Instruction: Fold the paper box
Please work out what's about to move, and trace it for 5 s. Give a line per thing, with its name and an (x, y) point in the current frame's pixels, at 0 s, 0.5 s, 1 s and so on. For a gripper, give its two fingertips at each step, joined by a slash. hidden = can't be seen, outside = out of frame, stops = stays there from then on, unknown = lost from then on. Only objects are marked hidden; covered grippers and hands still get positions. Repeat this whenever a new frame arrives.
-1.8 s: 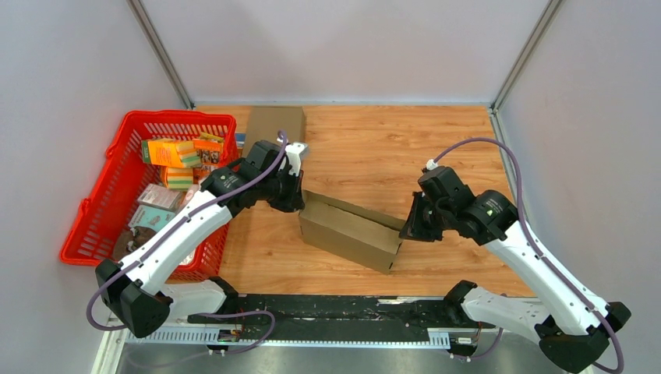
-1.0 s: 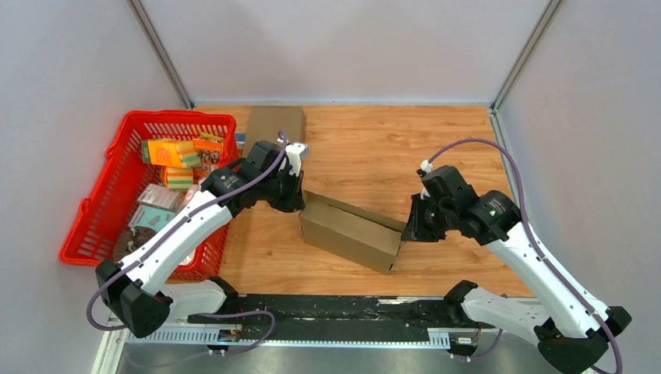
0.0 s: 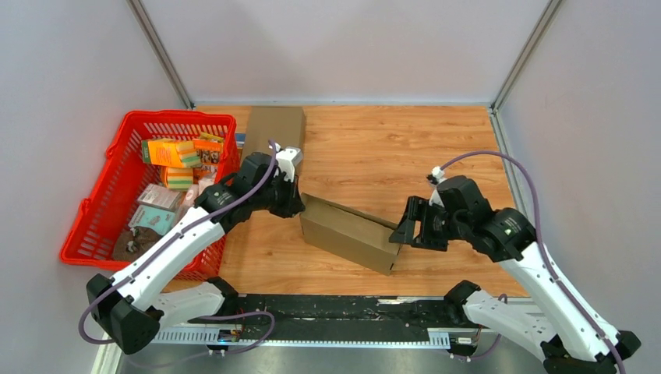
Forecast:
brown cardboard box: (351, 231) (350, 228) (349, 224) (347, 222) (344, 229) (341, 229) (341, 231) (342, 240) (337, 237) stops
robot's left gripper: (304, 208)/(304, 208) (302, 208)/(302, 208) (299, 207)/(299, 207) (298, 208)/(298, 208) (288, 221)/(297, 224) (285, 203)/(297, 206) (300, 209)/(303, 209) (300, 233)/(300, 233) (305, 196)/(309, 197) (344, 204)/(344, 204) (359, 222)/(359, 222)
robot's right gripper: (391, 239)/(412, 243) (399, 218)/(413, 229) (397, 193)/(410, 207) (396, 202)/(400, 206) (391, 204)/(395, 207) (388, 203)/(393, 206) (387, 203)/(391, 206) (383, 205)/(395, 210) (389, 199)/(414, 201) (376, 232)/(377, 232) (362, 238)/(362, 238)

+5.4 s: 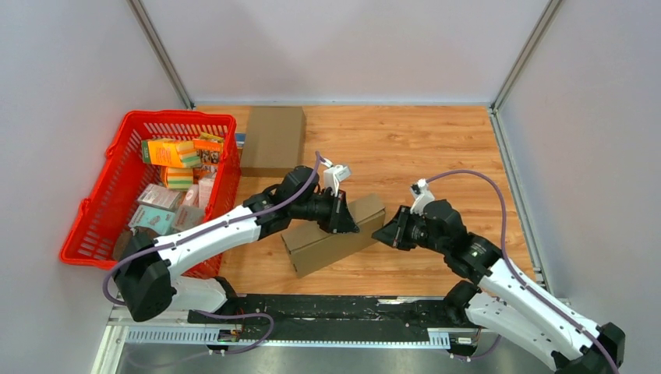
brown cardboard box: (334, 235) (334, 236) (335, 237) (336, 237) (337, 236) (338, 236) (348, 219) (343, 206) (338, 187) (335, 171) (334, 167)
robot's left gripper: (358, 228)/(358, 228) (338, 210)/(338, 210) (315, 240)/(315, 240) (297, 242)/(297, 242) (290, 244)/(290, 244) (296, 247)/(296, 247) (334, 270)/(334, 270) (337, 217)/(347, 222) (288, 218)/(300, 220) (282, 206)/(299, 207) (312, 204)/(320, 203)
robot's right gripper: (373, 235)/(373, 235) (372, 195)/(372, 195) (370, 206)/(370, 206) (370, 207)/(370, 207) (374, 211)/(374, 211) (377, 215)/(378, 215) (387, 209)/(390, 210) (378, 218)/(398, 229) (360, 204)/(369, 213) (362, 149)/(379, 159) (349, 168)/(361, 175)

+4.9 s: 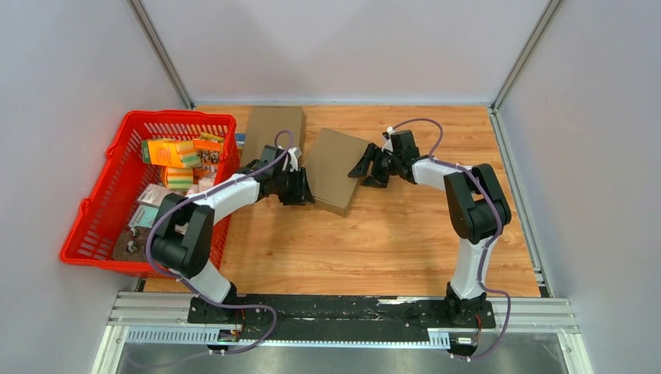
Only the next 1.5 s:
brown cardboard box: (335, 170) (333, 151) (332, 146) (331, 142)
robot's left gripper: (306, 203)/(314, 202) (330, 184)/(338, 182) (335, 175)/(346, 172) (276, 148)/(293, 156)
robot's right gripper: (350, 174)/(362, 182) (349, 146)/(361, 153) (352, 132)/(369, 139) (387, 153)/(418, 154)

